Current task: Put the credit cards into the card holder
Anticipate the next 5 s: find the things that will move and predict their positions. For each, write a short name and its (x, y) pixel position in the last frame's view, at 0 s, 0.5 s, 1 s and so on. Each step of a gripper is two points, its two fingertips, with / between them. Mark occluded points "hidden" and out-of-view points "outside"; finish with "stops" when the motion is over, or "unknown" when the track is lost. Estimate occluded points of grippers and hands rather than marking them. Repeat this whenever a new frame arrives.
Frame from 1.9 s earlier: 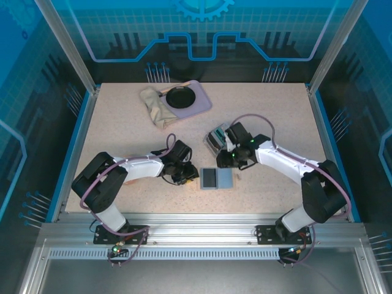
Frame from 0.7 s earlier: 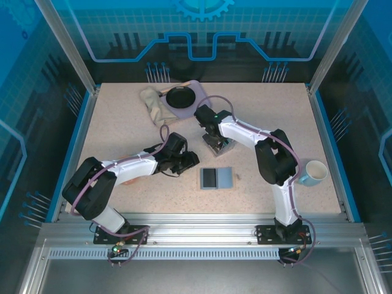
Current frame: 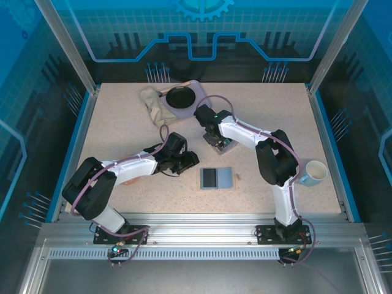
black credit card: (216, 142) (217, 142) (218, 141) (218, 141) (218, 141) (220, 139) (223, 137) (222, 136) (217, 134) (216, 134) (212, 148)
clear plastic box of cards: (222, 138) (222, 138) (224, 137) (224, 137) (224, 136) (226, 135) (229, 134) stops
robot's left gripper: (188, 167)/(196, 162) (188, 167)/(196, 162) (188, 167)/(196, 162) (188, 167)/(196, 162) (188, 167)/(196, 162) (188, 167)/(196, 162) (188, 166)/(196, 162) (197, 148)/(204, 140) (208, 139)/(211, 134) (211, 134)/(211, 134) (207, 145)/(207, 145)
robot's right gripper: (218, 139)/(221, 137) (218, 139)/(221, 136) (219, 138)/(225, 134) (219, 139)/(225, 134) (220, 137)/(225, 133) (222, 135)/(224, 133) (221, 131)/(221, 131) (229, 131)/(229, 131) (221, 131)/(221, 131) (221, 132)/(221, 132) (225, 145)/(230, 148)

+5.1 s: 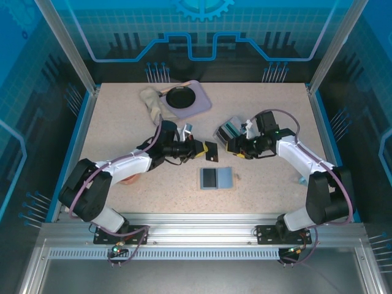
black credit card: (211, 151) (210, 170) (210, 176) (213, 178) (219, 178) (223, 179) (227, 181) stops
robot's left gripper: (207, 150)/(207, 150) (207, 168)/(207, 168) (207, 175)/(207, 175) (209, 176)/(209, 176) (216, 176)/(216, 176) (219, 177)/(219, 177) (222, 180)/(223, 179) (222, 181)/(224, 180) (223, 182)/(228, 181) (212, 172)/(224, 170) (197, 182)/(208, 178)
robot's right gripper: (227, 150)/(233, 153) (229, 167)/(240, 168) (227, 174)/(237, 175) (229, 176)/(238, 176) (232, 177)/(238, 177) (233, 177)/(238, 177) (231, 175)/(239, 176) (237, 179)/(241, 180) (237, 179)/(239, 180) (235, 177)/(244, 178) (233, 183)/(242, 184)

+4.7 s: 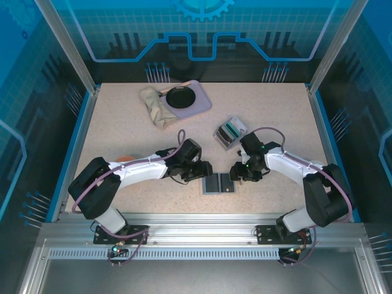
beige card holder with blue sleeves: (219, 184) (219, 183) (220, 182) (221, 181) (222, 180) (223, 179) (224, 179) (224, 179) (224, 179) (222, 178) (219, 175)
robot's left gripper: (198, 177)/(210, 174) (197, 183)/(209, 179) (202, 180)/(206, 179) (207, 175)/(207, 175) (207, 175)/(207, 175) (207, 175)/(207, 175) (207, 175)/(207, 175) (207, 175)/(207, 175) (207, 175)/(207, 175) (207, 175)/(207, 175) (207, 165)/(207, 165)
robot's right gripper: (233, 179)/(244, 180) (233, 183)/(240, 184) (234, 183)/(239, 184) (234, 183)/(239, 184) (234, 178)/(243, 178) (239, 176)/(247, 176) (240, 178)/(247, 177) (241, 178)/(245, 178) (241, 178)/(246, 178) (243, 178)/(243, 178) (229, 172)/(229, 172)

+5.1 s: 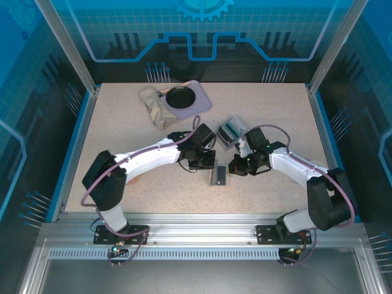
robot's left gripper: (211, 167)/(211, 167) (223, 175)/(229, 175) (219, 171)/(230, 168) (206, 177)/(214, 175) (211, 179)/(218, 178) stops

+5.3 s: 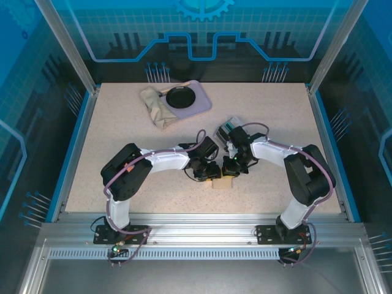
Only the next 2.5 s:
robot's left gripper: (212, 180)/(218, 178) (205, 170)/(217, 168) (142, 140)/(164, 138) (128, 142)/(150, 141) (127, 140)/(148, 139) (126, 139)/(147, 138)
robot's right gripper: (225, 176)/(225, 176) (228, 153)/(243, 155) (261, 150)/(282, 148) (255, 138)/(276, 136) stops

